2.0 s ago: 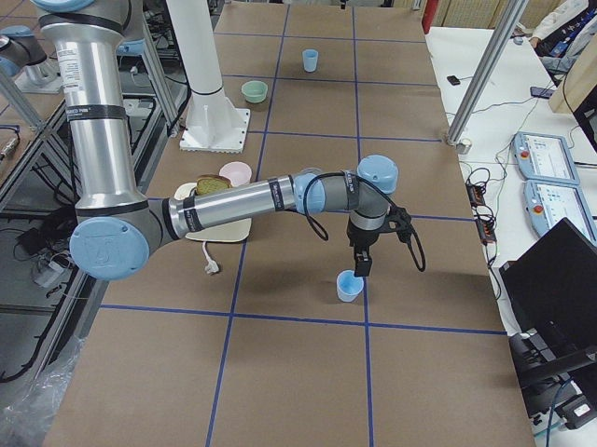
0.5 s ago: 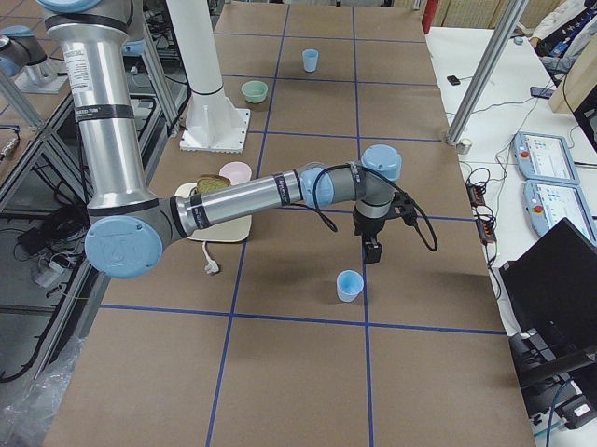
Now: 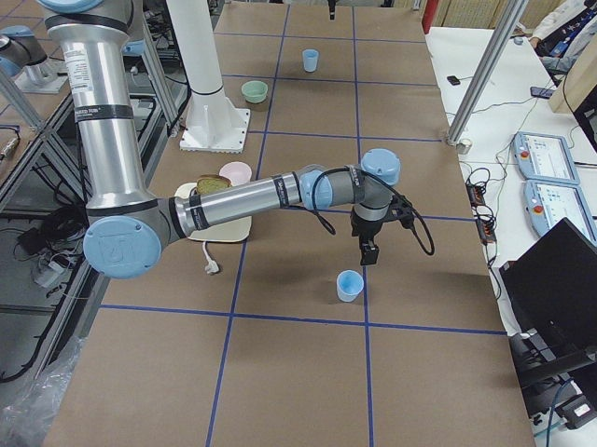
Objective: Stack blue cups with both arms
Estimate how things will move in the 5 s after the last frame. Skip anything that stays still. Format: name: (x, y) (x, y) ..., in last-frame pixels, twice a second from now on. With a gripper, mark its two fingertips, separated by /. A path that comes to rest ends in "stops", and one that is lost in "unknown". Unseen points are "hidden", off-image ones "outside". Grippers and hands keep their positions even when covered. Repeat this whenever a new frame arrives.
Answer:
robot's left gripper: (332, 15)/(332, 21) (327, 22)/(327, 29) (322, 26)/(322, 33) (317, 32)/(316, 39) (312, 38)/(311, 45) (313, 42)/(312, 49) (311, 49)/(310, 54) (311, 54)/(310, 57) (311, 55)/(311, 56) (311, 54)/(311, 54) (317, 57)/(317, 57)
robot's right gripper: (355, 237)/(364, 264) (352, 242)/(362, 269) (355, 261)/(368, 288) stops

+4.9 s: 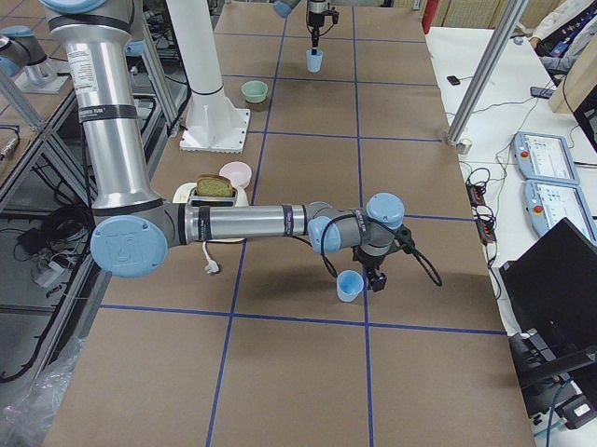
light blue cup: (314, 61) (331, 68) (345, 77) (347, 94) (347, 110) (338, 120) (332, 128) stops
robot's left gripper: (314, 55)/(314, 56) (330, 62)/(330, 62) (345, 71)/(345, 71) (351, 87)/(351, 87) (346, 106)/(346, 106) (335, 118)/(335, 119) (333, 121)/(333, 121) (338, 114)/(337, 121) (344, 95)/(343, 105) (357, 74)/(356, 82) (362, 53)/(359, 61)
robot's right gripper: (356, 262)/(370, 288) (357, 261)/(371, 287) (357, 261)/(371, 287) (357, 261)/(371, 286) (357, 261)/(371, 287) (357, 261)/(371, 287) (357, 261)/(371, 287) (357, 260)/(371, 287) (355, 263)/(370, 289) (348, 270)/(364, 296) (349, 273)/(364, 297)

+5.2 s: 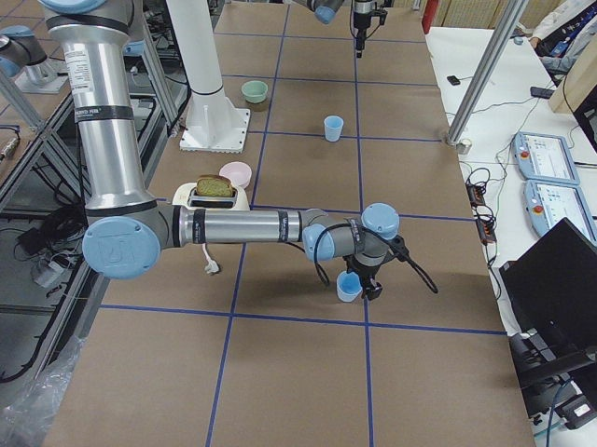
light blue cup: (349, 286) (349, 286) (349, 286) (349, 286) (351, 283) (353, 280) (360, 271) (366, 234) (371, 190) (365, 158) (357, 127)
robot's right gripper: (350, 274)/(364, 297) (354, 283)/(368, 306) (354, 287)/(366, 307) (352, 287)/(363, 304) (352, 286)/(360, 298) (358, 289)/(358, 290) (368, 278)/(368, 279) (380, 247)/(380, 247) (377, 195)/(378, 196) (373, 161)/(373, 161) (358, 132)/(358, 132)

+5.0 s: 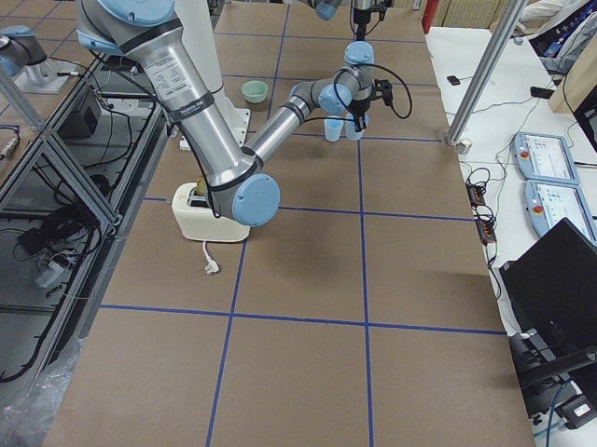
light blue cup: (356, 126) (348, 121) (339, 116) (333, 115) (333, 121) stops
robot's left gripper: (361, 46)/(359, 54) (363, 40)/(359, 48) (362, 39)/(359, 47) (362, 39)/(359, 48) (362, 39)/(359, 48) (362, 39)/(359, 47) (365, 30)/(362, 39) (366, 11)/(362, 20) outside/(361, 3) outside outside
robot's right gripper: (357, 131)/(358, 131) (340, 115)/(341, 115) (335, 113)/(335, 114) (335, 118)/(335, 118) (335, 120)/(335, 120) (336, 112)/(339, 122) (361, 116)/(365, 134) (382, 144)/(387, 163) (394, 163)/(400, 182) (389, 204)/(392, 230) (351, 263)/(351, 294)

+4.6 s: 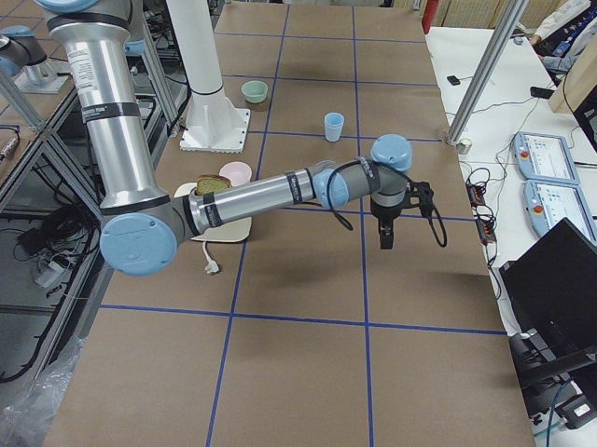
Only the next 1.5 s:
robot's right gripper: (382, 220)/(384, 248) (346, 268)/(345, 300) (333, 274)/(330, 306) (331, 274)/(328, 306)

